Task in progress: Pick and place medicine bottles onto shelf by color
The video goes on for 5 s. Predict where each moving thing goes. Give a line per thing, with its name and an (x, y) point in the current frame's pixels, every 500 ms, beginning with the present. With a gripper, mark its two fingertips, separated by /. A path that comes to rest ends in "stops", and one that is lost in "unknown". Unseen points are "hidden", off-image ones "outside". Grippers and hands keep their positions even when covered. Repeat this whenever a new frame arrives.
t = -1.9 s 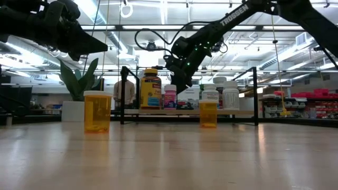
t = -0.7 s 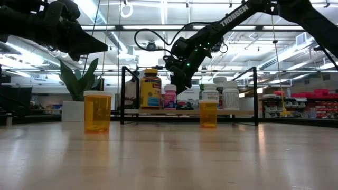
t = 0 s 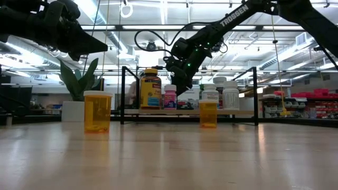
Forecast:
small amber pill bottle: (208, 114) (208, 114) (208, 114) (208, 114) (208, 114) (208, 114) (208, 114) (208, 114) (208, 114) (208, 114) (199, 97)
robot's right gripper: (168, 96)/(171, 98) (168, 90)/(171, 93) (168, 67)/(172, 71) (172, 51)/(175, 57) (174, 59)/(176, 64) (179, 70)/(180, 75) (193, 87)/(193, 90) (203, 102)/(202, 103) (204, 111)/(203, 110) (204, 111)/(203, 110) (196, 96)/(196, 97)

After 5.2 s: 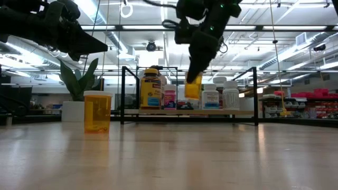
small amber pill bottle: (193, 85) (189, 77) (188, 84) (185, 90) (186, 94) (186, 98) stops
robot's right gripper: (189, 82)/(190, 84) (184, 73)/(186, 75) (182, 78)/(185, 79) (181, 93)/(184, 94) (181, 98)/(184, 99) (180, 91)/(184, 92) (173, 63)/(176, 67) (179, 35)/(182, 40) (200, 13)/(200, 24) (220, 5)/(217, 17) outside/(239, 9)

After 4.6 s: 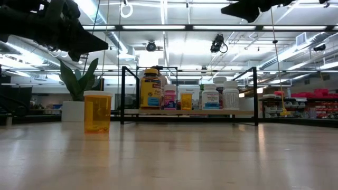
large amber pill bottle: (98, 112) (98, 112) (98, 112) (98, 112) (98, 112) (98, 112) (98, 112) (98, 112) (104, 109) (120, 101) (136, 92)
robot's left gripper: (108, 47)/(108, 46) (108, 48)/(107, 47) (115, 43)/(114, 42) (123, 53)/(121, 48) (118, 73)/(114, 66) (86, 104)/(69, 90) (103, 113)/(85, 107) (109, 117)/(88, 116) (110, 116)/(94, 115) (111, 115)/(100, 115) (132, 105)/(126, 104)
robot's right gripper: outside/(220, 13) outside/(243, 9) outside/(256, 16) (273, 16)/(260, 31) (270, 20)/(258, 34) stops

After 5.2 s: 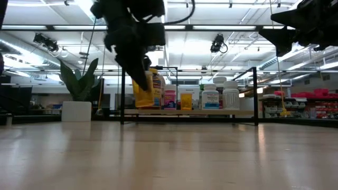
large amber pill bottle: (143, 89) (177, 92) (186, 92) (192, 93) (191, 94) (190, 97) stops
robot's left gripper: (147, 93)/(143, 91) (182, 94)/(181, 93) (197, 94)/(197, 93) (196, 94)/(197, 94) (194, 94)/(195, 95) (192, 101)/(193, 102) (192, 101)/(193, 103) (192, 101)/(193, 103) (198, 89)/(199, 91) (202, 60)/(204, 59) (181, 57)/(182, 55)

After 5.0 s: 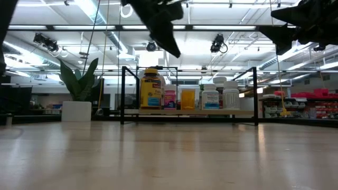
robot's left gripper: (181, 57)/(182, 55) (155, 46)/(154, 44) (133, 42)/(132, 39) (115, 45)/(113, 41) (101, 46)/(99, 43) (98, 46)/(97, 44) (86, 33)/(86, 33) (87, 37)/(86, 35) stops
robot's right gripper: (270, 16)/(258, 30) (270, 15)/(258, 30) (270, 15)/(258, 30) (269, 5)/(259, 20) (279, 12)/(264, 28) (286, 13)/(266, 29) (279, 27)/(263, 42) stops

